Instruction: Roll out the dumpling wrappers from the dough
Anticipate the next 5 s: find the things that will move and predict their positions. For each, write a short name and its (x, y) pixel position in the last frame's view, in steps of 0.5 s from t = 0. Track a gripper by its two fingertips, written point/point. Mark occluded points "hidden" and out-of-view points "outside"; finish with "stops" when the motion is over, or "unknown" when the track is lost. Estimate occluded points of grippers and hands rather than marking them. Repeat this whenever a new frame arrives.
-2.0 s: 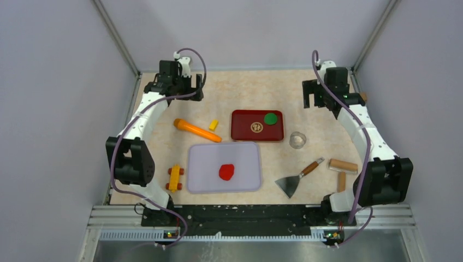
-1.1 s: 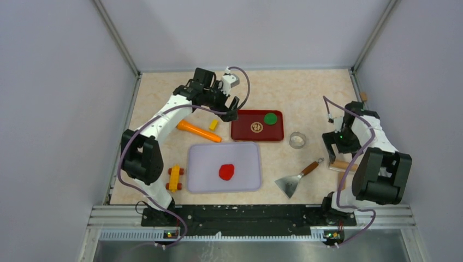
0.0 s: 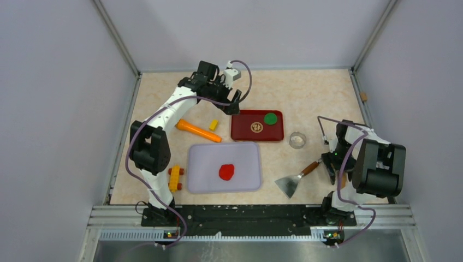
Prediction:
wooden double-ended roller: (344, 175) (344, 164) (342, 147) (340, 143) (337, 141) (316, 128) (285, 106) (276, 109) (275, 108) (272, 102) (269, 99)
robot's left gripper: (227, 102)/(239, 112) (226, 102)/(238, 112) (226, 102)/(238, 112) (226, 102)/(239, 112) (229, 99)/(241, 110) (253, 85)/(256, 106) (266, 82)/(262, 102) (268, 95)/(262, 109) (266, 102)/(266, 102) (262, 98)/(262, 98) (259, 100)/(259, 100)
robot's right gripper: (334, 183)/(349, 181) (338, 170)/(347, 166) (333, 150)/(347, 145) (332, 141)/(344, 140) (337, 141)/(338, 141) (328, 112)/(331, 113) (275, 107)/(277, 107) (269, 107)/(271, 107) (269, 106)/(271, 106) (272, 94)/(278, 93) (287, 98)/(293, 87)

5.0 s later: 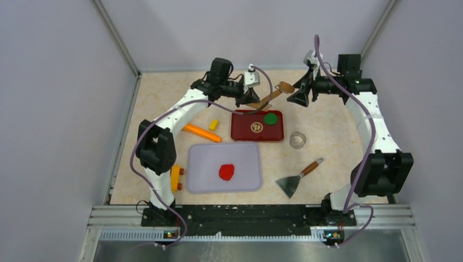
wooden double-ended roller: (268, 98) (268, 104) (267, 110) (266, 114) (267, 108) (263, 117) (255, 130) (247, 146) (241, 164) (236, 171) (233, 169)
robot's left gripper: (260, 101)/(260, 101) (263, 106)/(263, 106) (254, 99)/(257, 114) (267, 97)/(271, 114) (266, 102)/(267, 107) (262, 112)/(263, 116) (254, 121)/(255, 125) (242, 146)/(244, 150) (238, 157)/(240, 160) (235, 167)/(237, 170) (223, 171)/(227, 173)
robot's right gripper: (287, 98)/(292, 87) (279, 104)/(280, 96) (276, 106)/(279, 103) (271, 99)/(274, 100) (272, 95)/(275, 96) (269, 101)/(273, 102) (259, 118)/(262, 118) (249, 143)/(252, 143) (243, 151)/(246, 151) (240, 161)/(243, 160) (228, 162)/(231, 161)

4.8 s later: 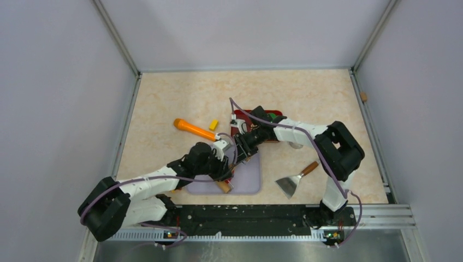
wooden double-ended roller: (233, 173) (234, 163) (236, 161) (245, 155) (243, 156) (239, 157) (235, 160) (230, 168) (221, 166) (228, 156) (232, 154)
robot's left gripper: (229, 172)/(232, 174) (227, 158)/(231, 160) (232, 163)/(235, 165) (244, 156)/(247, 158) (251, 145)/(254, 147) (244, 146)/(247, 148) (233, 161)/(236, 163) (228, 168)/(232, 170) (219, 169)/(223, 170) (224, 157)/(228, 159) (230, 157)/(234, 159)
robot's right gripper: (234, 164)/(237, 163) (230, 149)/(232, 147) (235, 153)/(237, 151) (243, 146)/(247, 144) (249, 137)/(253, 134) (243, 137)/(246, 134) (233, 151)/(235, 149) (229, 157)/(231, 156) (219, 157)/(221, 155) (223, 145)/(225, 143) (228, 145)/(231, 143)

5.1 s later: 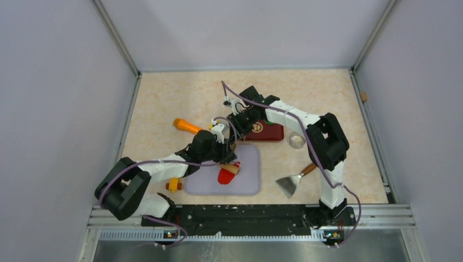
wooden double-ended roller: (233, 153) (237, 149) (236, 150) (233, 161) (227, 168) (228, 157) (233, 155) (230, 159) (230, 160) (233, 152) (233, 156)
robot's left gripper: (232, 156)/(236, 157) (234, 150)/(237, 152) (234, 152)/(238, 155) (232, 163)/(235, 164) (227, 172)/(231, 173) (223, 156)/(227, 158) (233, 158)/(236, 160) (230, 162)/(233, 163) (228, 163)/(231, 165) (234, 152)/(237, 153) (231, 160)/(234, 161)
robot's right gripper: (230, 143)/(234, 140) (229, 138)/(232, 135) (230, 141)/(233, 138) (229, 151)/(232, 148) (226, 159)/(228, 156) (220, 143)/(222, 140) (231, 146)/(233, 143) (228, 149)/(231, 146) (227, 149)/(230, 146) (232, 138)/(235, 135) (229, 146)/(232, 143)

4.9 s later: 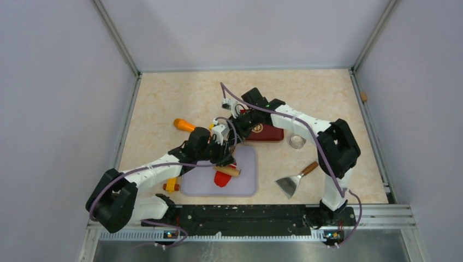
wooden double-ended roller: (232, 156) (236, 155) (242, 151) (247, 145) (248, 144) (249, 144) (250, 144) (246, 150) (239, 158) (237, 162) (235, 163)
robot's left gripper: (231, 158)/(234, 160) (237, 156)/(239, 157) (241, 152)/(244, 153) (248, 143)/(250, 146) (244, 141)/(247, 144) (248, 143)/(250, 147) (252, 140)/(254, 145) (248, 142)/(250, 146) (237, 159)/(240, 162) stops
robot's right gripper: (229, 145)/(232, 142) (236, 140)/(241, 136) (244, 136)/(248, 132) (251, 128)/(255, 125) (252, 140)/(258, 136) (251, 139)/(253, 138) (251, 140)/(253, 139) (248, 142)/(250, 141) (239, 157)/(242, 157) stops

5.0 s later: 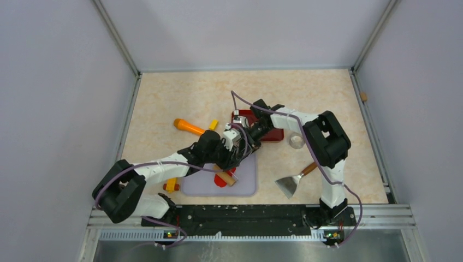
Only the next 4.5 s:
wooden double-ended roller: (236, 163) (231, 165) (230, 160) (239, 156) (253, 154) (260, 154) (236, 167) (231, 172) (226, 170) (226, 155)
robot's left gripper: (235, 161)/(238, 163) (228, 168)/(231, 170) (224, 159)/(227, 161) (226, 141)/(232, 158) (227, 136)/(231, 150) (203, 130)/(214, 132) (187, 145)/(199, 143) (183, 156)/(192, 154) (184, 158)/(190, 156) (183, 151)/(194, 148)
robot's right gripper: (238, 160)/(240, 159) (230, 165)/(233, 165) (225, 156)/(227, 154) (255, 134)/(257, 132) (282, 133)/(285, 129) (263, 152)/(261, 145) (240, 163)/(235, 159) (236, 171)/(231, 167) (233, 168)/(228, 164) (226, 153)/(222, 148)

